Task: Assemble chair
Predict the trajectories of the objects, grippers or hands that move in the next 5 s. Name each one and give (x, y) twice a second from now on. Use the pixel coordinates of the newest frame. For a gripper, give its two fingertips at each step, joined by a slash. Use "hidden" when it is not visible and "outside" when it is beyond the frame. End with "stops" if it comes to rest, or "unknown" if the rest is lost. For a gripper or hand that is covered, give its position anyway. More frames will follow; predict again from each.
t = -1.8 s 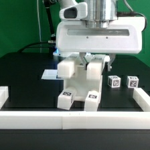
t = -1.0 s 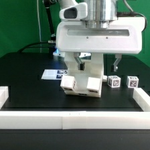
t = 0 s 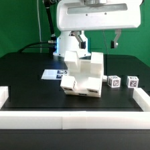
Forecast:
white chair assembly: (84, 75) (84, 75) (84, 75) (85, 76) (86, 80) stops
gripper: (85, 49)/(111, 48) (80, 48)/(104, 47) (75, 51)/(99, 51) (72, 58)/(96, 58) (73, 63)/(98, 63) (76, 67)/(103, 67) (79, 68)/(106, 68) (83, 56)/(111, 56) (89, 50)/(114, 50) (91, 53)/(116, 52) (106, 56)/(130, 55)

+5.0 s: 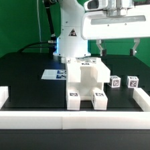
gripper: (106, 56)/(130, 55) (110, 55)/(134, 54) (120, 59)/(142, 58) (119, 59)/(141, 59) (121, 62)/(143, 62) (126, 66)/(148, 66) (127, 73)/(148, 73) (130, 76)/outside (128, 78)/(149, 79) (126, 80)/(146, 81) (125, 82)/(145, 83)

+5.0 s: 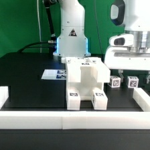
white tagged cube nut: (133, 82) (133, 82) (133, 72) (132, 62) (128, 56) (127, 52) (110, 47) (109, 48) (104, 50) (100, 52) (99, 54)
gripper: (125, 82)/(145, 83) (129, 83)/(138, 83) (128, 73)/(138, 73) (126, 60)/(136, 60) (125, 59)/(135, 59) (121, 53)/(132, 52) (105, 48)/(116, 47) (103, 49)/(115, 48) (98, 51)/(108, 51) (94, 53)/(105, 52) (94, 55)/(105, 54)

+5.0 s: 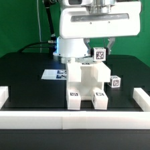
gripper: (94, 55)/(105, 54) (93, 57)/(104, 56) (94, 57)/(105, 57) (94, 57)/(105, 57) (94, 57)/(105, 57) (94, 57)/(105, 57) (96, 57)/(105, 58) (96, 57)/(106, 58) (91, 56)/(112, 58) (90, 58)/(115, 58) (90, 59)/(115, 58)

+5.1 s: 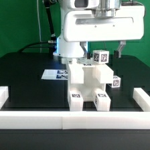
gripper: (90, 59)/(114, 58) (91, 59)/(112, 58) (96, 59)/(107, 58) (96, 58)/(107, 58) (97, 58)/(107, 59) (98, 58)/(107, 59) (98, 58)/(108, 60) (93, 58)/(116, 60) (93, 58)/(118, 58) (93, 59)/(116, 58) (96, 59)/(110, 58)

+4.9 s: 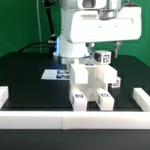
white chair assembly: (90, 82) (90, 82) (91, 82) (92, 82) (93, 82) stops
white tagged cube nut: (103, 57) (103, 57) (104, 58) (104, 58) (105, 57) stops
gripper: (93, 59)/(113, 58) (98, 59)/(109, 58) (98, 59)/(109, 59) (99, 58)/(109, 59) (101, 58)/(110, 60) (102, 58)/(111, 60) (95, 58)/(118, 60) (95, 59)/(119, 59) (94, 60)/(118, 59) (101, 60)/(111, 59) (101, 59)/(112, 59)

